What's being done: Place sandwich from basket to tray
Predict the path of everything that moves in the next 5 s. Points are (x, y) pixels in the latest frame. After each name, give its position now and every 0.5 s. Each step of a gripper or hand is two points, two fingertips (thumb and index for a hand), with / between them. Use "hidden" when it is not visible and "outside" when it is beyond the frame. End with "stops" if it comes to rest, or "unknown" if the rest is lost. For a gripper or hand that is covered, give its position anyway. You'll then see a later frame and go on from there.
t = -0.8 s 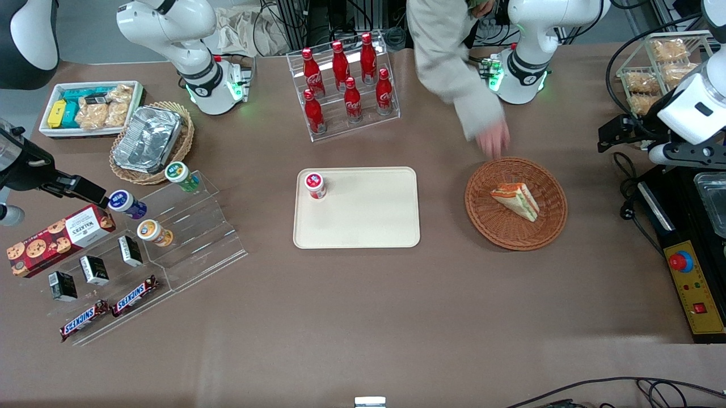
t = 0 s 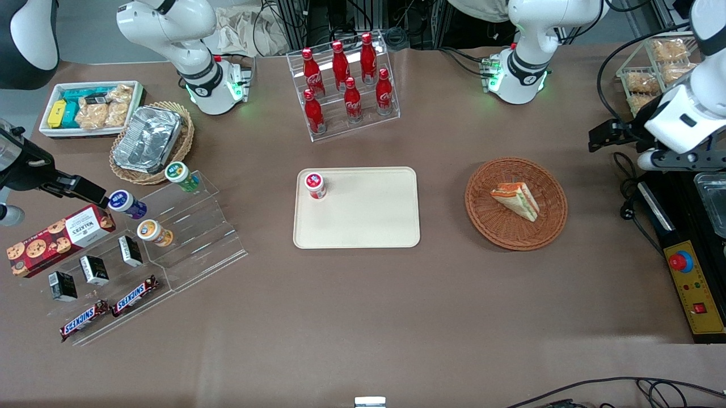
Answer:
wrapped triangular sandwich: (516, 201) (516, 201) (516, 201) (516, 201) (516, 201) (516, 201) (516, 201) (517, 204) (525, 202) (541, 192) (564, 182)
human hand on the left: outside outside outside outside outside outside outside (400, 5)/(397, 10) outside outside (332, 22)/(327, 27)
gripper: (592, 148)/(635, 148) (571, 150)/(609, 150) (547, 171)/(577, 161) (527, 194)/(547, 173) (516, 200)/(533, 179) (517, 202)/(532, 180) (515, 203)/(526, 186) (518, 202)/(524, 192) (524, 198)/(526, 194) (545, 189)/(548, 185) (565, 174)/(571, 172)

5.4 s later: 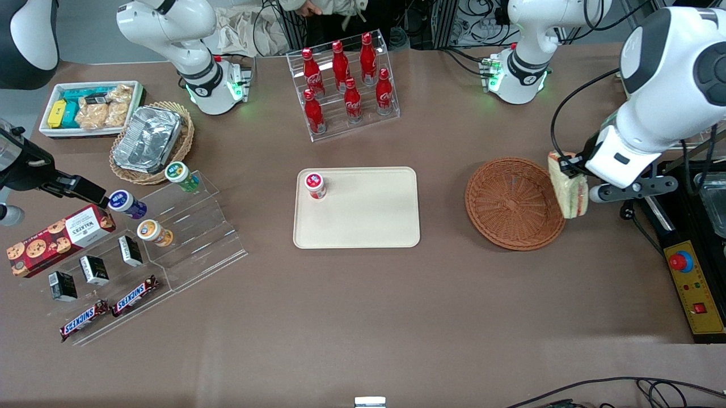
wrapped triangular sandwich: (568, 185) (551, 184) (508, 192) (460, 202) (426, 210) (416, 214) (407, 219) stops
human hand on the left: (318, 9)/(313, 15) (323, 7)/(318, 12) (351, 6)/(346, 11) (382, 4)/(377, 10) (403, 3)/(398, 9) outside outside outside outside outside outside
gripper: (570, 175)/(576, 174) (555, 172)/(561, 171) (517, 175)/(523, 175) (459, 184)/(464, 184) (418, 196)/(423, 196) (399, 202)/(404, 202) (396, 207)/(400, 207) (401, 211)/(419, 211) (424, 225)/(458, 222) (483, 220)/(522, 217) (548, 192)/(591, 193)

